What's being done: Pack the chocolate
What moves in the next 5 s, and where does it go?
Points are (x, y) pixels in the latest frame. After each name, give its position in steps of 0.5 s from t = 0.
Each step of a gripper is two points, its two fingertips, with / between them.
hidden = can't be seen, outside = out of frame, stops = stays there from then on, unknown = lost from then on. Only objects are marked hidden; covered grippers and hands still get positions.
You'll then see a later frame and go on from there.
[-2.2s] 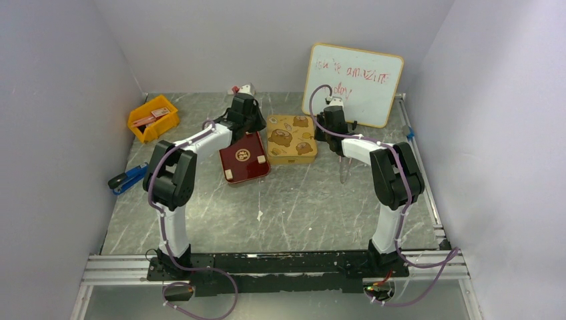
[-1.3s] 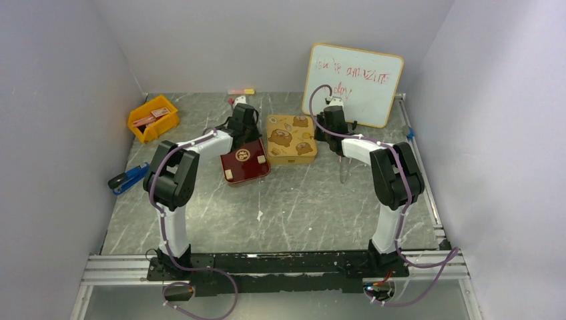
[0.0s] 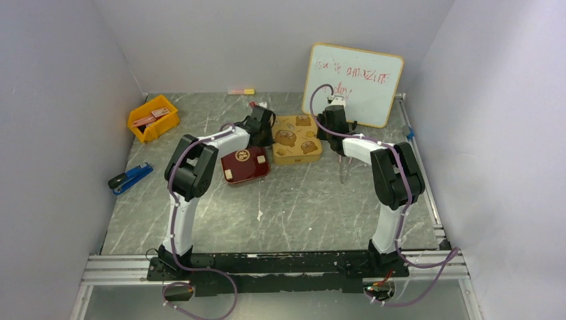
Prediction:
robot's right gripper: (318, 130)/(319, 130) (320, 130)/(321, 130) (318, 130)/(321, 130) (321, 130)/(324, 130) (318, 129)/(322, 129) (313, 130)/(317, 130) (314, 129)/(317, 130) (329, 126)/(330, 126) (325, 134)/(326, 134) (324, 134)/(324, 134) (322, 128)/(322, 128)

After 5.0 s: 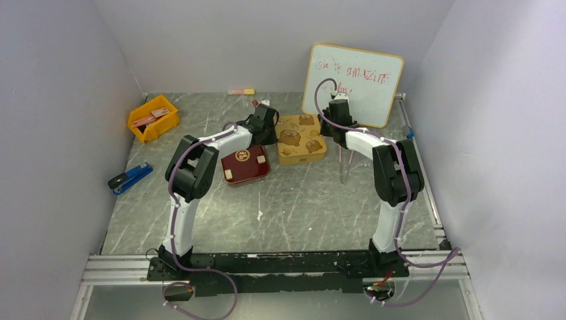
robot's left gripper: (274, 141)/(274, 141) (269, 139)/(269, 139) (263, 134)/(263, 134) (262, 130)/(272, 128) (268, 136)/(276, 133) (269, 133)/(276, 131) stops
robot's right gripper: (322, 128)/(322, 128) (322, 128)/(322, 128) (326, 125)/(326, 125) (329, 124)/(337, 127) (323, 125)/(327, 126) (326, 120)/(327, 120) (315, 126)/(316, 127) stops

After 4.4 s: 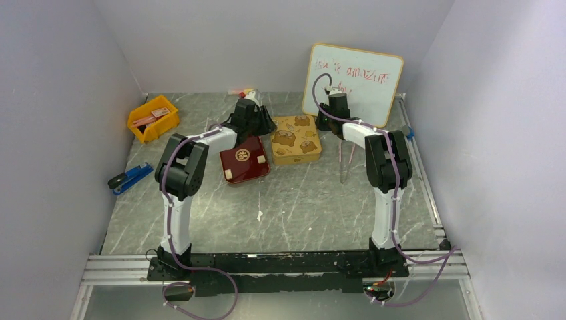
yellow bear-print tin with lid: (295, 140) (295, 140) (295, 140) (296, 139) (296, 136) (297, 136) (299, 139) (300, 141) (317, 158) (331, 176) (328, 178)
robot's left gripper: (270, 130)/(277, 129) (270, 131)/(278, 129) (270, 131)/(278, 130) (272, 130)/(279, 128) (275, 128)/(282, 127) (277, 130)/(283, 128) (279, 137)/(283, 134) (280, 140)/(284, 136) (286, 147)/(289, 143) (309, 170)/(312, 168) (301, 169)/(304, 166)
robot's right gripper: (314, 124)/(315, 124) (314, 124)/(315, 124) (314, 124)/(315, 124) (316, 123)/(316, 123) (318, 123)/(319, 123) (320, 127)/(321, 127) (322, 131)/(323, 131) (324, 135)/(325, 135) (330, 125)/(331, 125) (311, 122)/(313, 122) (319, 118)/(320, 118)

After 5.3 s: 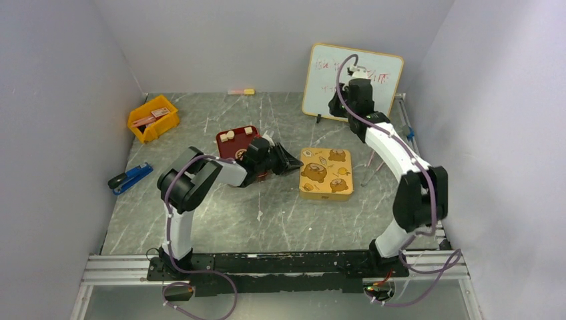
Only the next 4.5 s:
yellow bear-print tin with lid: (325, 174) (324, 173) (322, 172) (321, 171) (317, 171) (310, 169) (304, 168) stops
robot's left gripper: (298, 167)/(300, 165) (290, 165)/(295, 161) (278, 162)/(284, 159) (282, 181)/(285, 180) (286, 178)/(289, 178) (279, 179)/(281, 178) (273, 178)/(276, 178) (272, 172)/(276, 172) (270, 169)/(277, 169) (251, 140)/(266, 141)
robot's right gripper: (330, 104)/(333, 104) (345, 138)/(352, 140) (353, 162)/(356, 163) (354, 172)/(355, 173) (347, 177)/(348, 178) (338, 169)/(339, 169) (333, 167)/(334, 167) (333, 167)/(334, 167) (333, 165)/(334, 165) (334, 135)/(350, 137)

